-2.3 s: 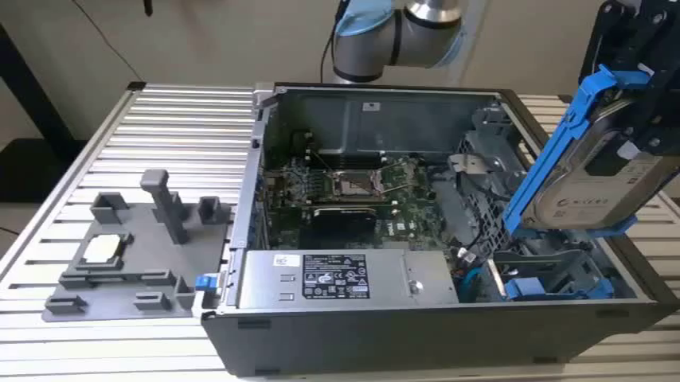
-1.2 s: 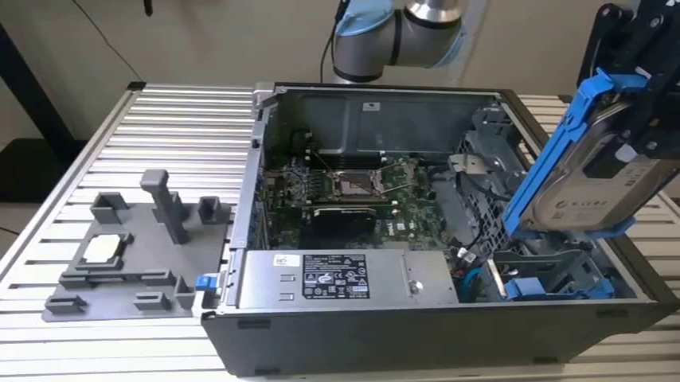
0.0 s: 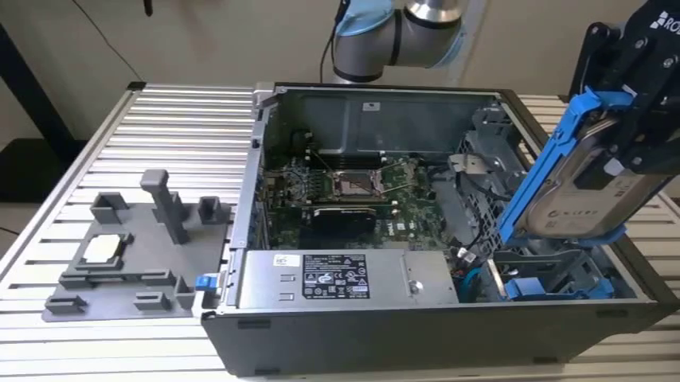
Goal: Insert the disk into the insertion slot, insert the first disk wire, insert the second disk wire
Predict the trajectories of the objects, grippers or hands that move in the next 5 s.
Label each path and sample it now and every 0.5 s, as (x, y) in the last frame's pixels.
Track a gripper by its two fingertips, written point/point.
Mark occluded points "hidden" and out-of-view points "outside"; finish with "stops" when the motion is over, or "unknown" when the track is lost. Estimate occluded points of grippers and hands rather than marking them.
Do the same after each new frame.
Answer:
hard disk in blue caddy: (596, 178) (593, 187) (589, 195) (585, 203) (581, 211) (577, 216) (572, 221) (570, 224) (571, 224) (576, 220) (581, 215)
gripper: (570, 168)/(585, 188) (567, 175)/(582, 195) (566, 183)/(580, 202) (564, 191)/(578, 210) (561, 198)/(574, 218) (556, 204)/(569, 224) (551, 210)/(564, 230) (549, 215)/(561, 234) (553, 215)/(566, 234) (559, 206)/(573, 226) (566, 201)/(580, 220)

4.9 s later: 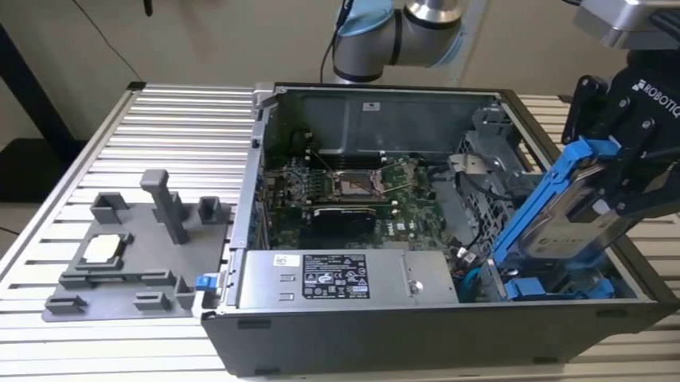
hard disk in blue caddy: (581, 214) (583, 217) (583, 219) (581, 222) (579, 226) (577, 230) (574, 236) (570, 242) (566, 247) (563, 252) (560, 255)
gripper: (565, 201)/(578, 221) (568, 203)/(582, 222) (566, 206)/(579, 226) (565, 209)/(579, 229) (566, 213)/(579, 232) (563, 217)/(576, 237) (558, 223)/(571, 243) (553, 229)/(565, 248) (547, 234)/(559, 253) (542, 239)/(553, 258) (539, 242)/(550, 261)

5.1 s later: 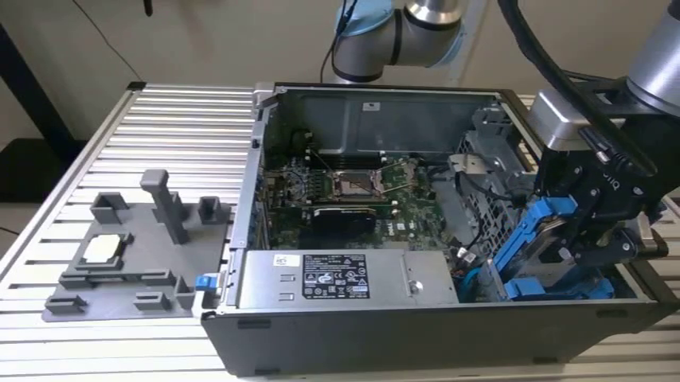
hard disk in blue caddy: (560, 256) (549, 276) (542, 289) stops
gripper: (539, 242)/(550, 261) (539, 242)/(550, 261) (537, 237)/(553, 265) (537, 235)/(555, 266) (541, 229)/(559, 260) (544, 226)/(563, 256) (555, 222)/(575, 252) (559, 213)/(577, 243) (558, 208)/(576, 238) (563, 207)/(581, 237) (566, 207)/(585, 237)

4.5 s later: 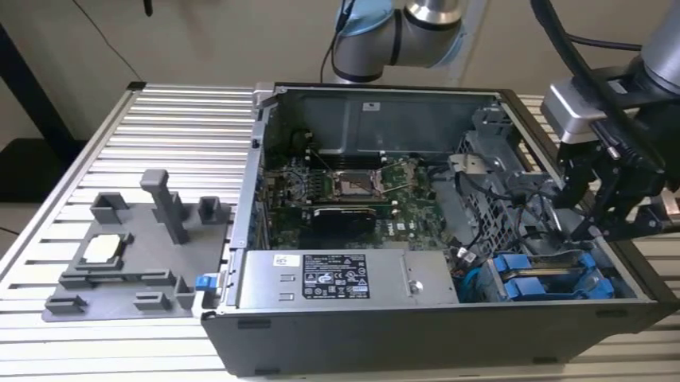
gripper: (563, 207)/(581, 237) (566, 207)/(585, 237) (570, 207)/(589, 237) (574, 207)/(594, 236) (575, 207)/(595, 237) (575, 208)/(596, 237) (581, 207)/(602, 237) (586, 208)/(608, 237) stops

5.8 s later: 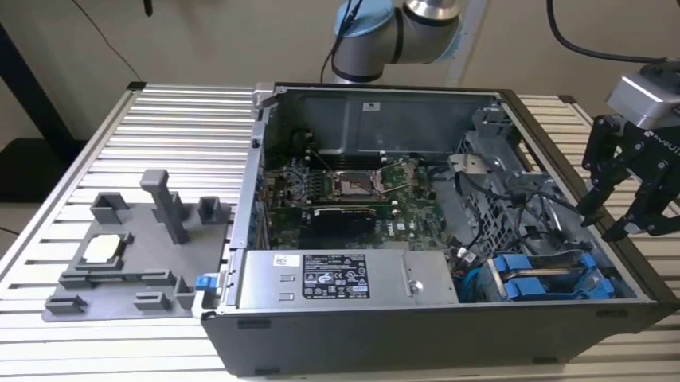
black disk wire: (551, 199) (551, 199) (553, 199) (555, 199) (555, 199) (549, 201) (542, 204) (534, 211) stops
gripper: (587, 211)/(612, 238) (587, 212)/(611, 238) (594, 220)/(603, 230) (595, 222)/(601, 228) (595, 222)/(601, 228) (588, 222)/(594, 229) (575, 226)/(581, 232) (569, 233)/(575, 240) (569, 237)/(575, 244) stops

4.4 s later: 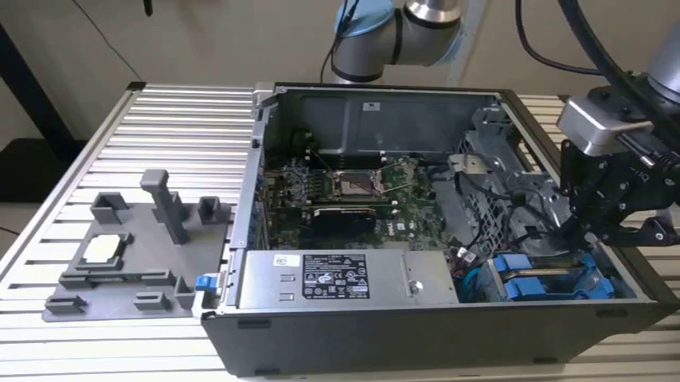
gripper: (569, 239)/(575, 246) (571, 241)/(577, 248) (569, 245)/(574, 252) (566, 248)/(571, 255) (565, 250)/(570, 257) (565, 251)/(570, 258) (565, 252)/(570, 259) (565, 252)/(570, 259) (564, 254)/(569, 261) (563, 254)/(568, 262) (562, 247)/(574, 265)

